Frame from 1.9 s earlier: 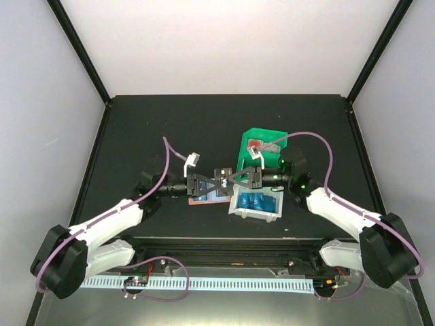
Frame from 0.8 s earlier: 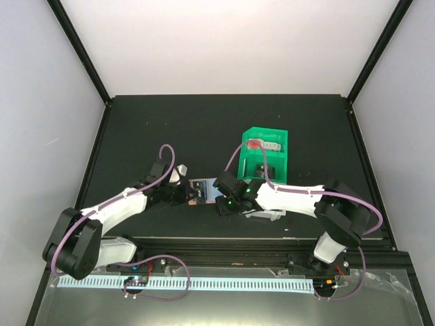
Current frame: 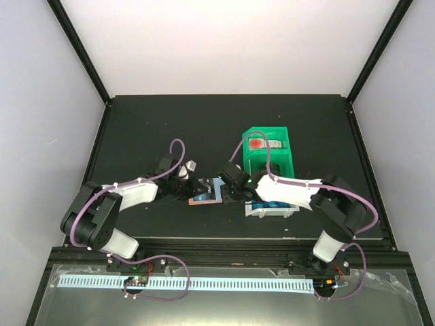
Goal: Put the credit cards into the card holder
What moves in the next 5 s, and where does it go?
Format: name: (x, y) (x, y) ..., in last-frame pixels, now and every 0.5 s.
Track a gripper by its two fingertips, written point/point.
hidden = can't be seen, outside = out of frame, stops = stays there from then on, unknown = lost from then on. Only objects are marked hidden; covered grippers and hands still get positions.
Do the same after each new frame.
black credit card: (207, 190) (209, 190) (211, 189) (213, 189) (215, 189) (216, 189) (215, 190) stops
robot's left gripper: (206, 190)/(206, 190) (206, 192)/(206, 192) (209, 192)/(209, 192) (212, 190)/(212, 190) (214, 191)/(214, 191) (214, 192)/(216, 191) (207, 195)/(215, 192) (203, 195)/(211, 193) (204, 196)/(208, 196) stops
robot's right gripper: (223, 196)/(233, 195) (223, 194)/(231, 193) (224, 194)/(230, 193) (224, 194)/(229, 194) (221, 193)/(229, 194) (220, 193)/(229, 193) (219, 191)/(229, 192) (219, 191)/(229, 192) (218, 188)/(227, 188) (212, 190)/(220, 190) (213, 194)/(221, 194)

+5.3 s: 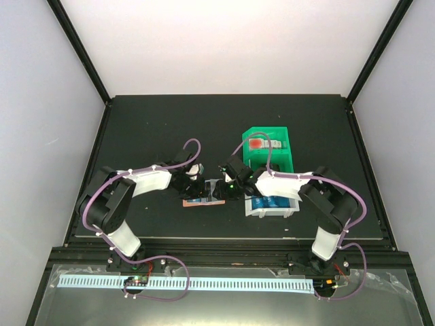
black credit card: (213, 191) (213, 191) (213, 191) (212, 189) (210, 187) (204, 187) hidden hidden hidden hidden hidden
robot's left gripper: (206, 197)/(206, 197) (206, 197)/(206, 197) (206, 197)/(206, 197) (206, 196)/(206, 196) (205, 196)/(207, 195) (186, 188)/(193, 187) (172, 176)/(180, 174) (171, 171)/(188, 169) (194, 164)/(214, 165) (206, 167)/(225, 167) (204, 172)/(223, 171)
robot's right gripper: (213, 195)/(221, 195) (214, 196)/(221, 196) (214, 196)/(219, 196) (209, 197)/(214, 198) (206, 194)/(212, 196) (201, 189)/(207, 190) (186, 192)/(193, 192) (210, 160)/(219, 161) (253, 144)/(266, 146) (241, 169)/(255, 169) (241, 172)/(251, 173)

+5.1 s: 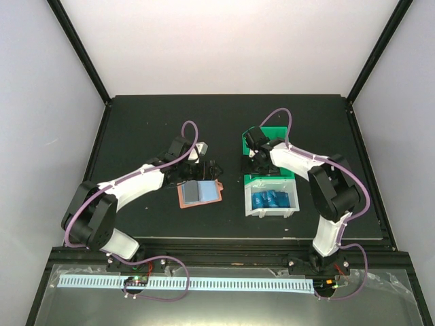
black credit card: (270, 170) (270, 170) (268, 170) (265, 170) (264, 169) (255, 163) (236, 158) (226, 164) (222, 168) (215, 176) (208, 183)
robot's left gripper: (204, 173)/(223, 172) (203, 173)/(222, 173) (203, 174)/(222, 173) (202, 175)/(221, 174) (199, 175)/(218, 175) (205, 177)/(222, 176) (209, 161)/(221, 160) (217, 165)/(219, 164) (219, 162)/(219, 162) (195, 165)/(195, 165) (171, 184)/(171, 184)
robot's right gripper: (241, 171)/(251, 173) (242, 169)/(250, 170) (244, 169)/(249, 170) (250, 169)/(250, 169) (256, 165)/(256, 165) (258, 162)/(258, 162) (237, 161)/(237, 161) (230, 168)/(230, 168) (233, 166)/(233, 166) (243, 161)/(243, 161) (208, 185)/(208, 185)

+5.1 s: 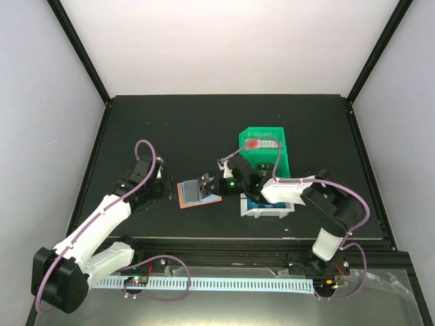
black credit card: (206, 185) (203, 186) (204, 185) (203, 187) (202, 188) (201, 188) (199, 188) (196, 189) (194, 190) stops
robot's left gripper: (170, 186)/(170, 186) (171, 195)/(171, 195) (173, 197)/(173, 197) stops
robot's right gripper: (205, 187)/(205, 187) (202, 188)/(202, 188) (204, 187)/(204, 187) (202, 189)/(202, 189) (203, 189)/(203, 189) (201, 190)/(201, 190) (199, 190)/(199, 190) (197, 190)/(197, 190) (194, 193)/(195, 193) (194, 191)/(195, 192) (191, 193)/(192, 193)

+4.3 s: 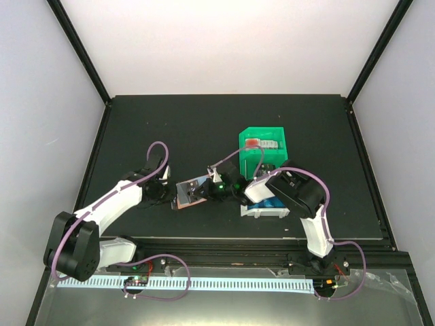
robot's right gripper: (194, 193)/(195, 194) (193, 191)/(194, 191) (190, 194)/(192, 194) (187, 191)/(196, 193) (182, 197)/(194, 196) (188, 193)/(200, 191) (182, 196)/(195, 192) (188, 195)/(202, 190) (182, 198)/(194, 193) (186, 191)/(198, 187) (184, 191)/(196, 187)

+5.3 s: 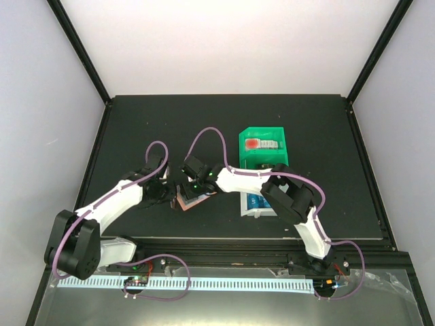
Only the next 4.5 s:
robot's left gripper: (173, 196)/(173, 196) (169, 191)/(169, 191) (178, 180)/(178, 180) (184, 183)/(184, 183) (187, 191)/(187, 191) (186, 190)/(186, 190) (189, 193)/(189, 193) (190, 190)/(190, 190) (194, 190)/(194, 190) (192, 193)/(195, 191)
robot's right gripper: (182, 193)/(194, 189) (188, 181)/(201, 177) (209, 187)/(219, 185) (212, 193)/(217, 193) (210, 199)/(214, 199) stops

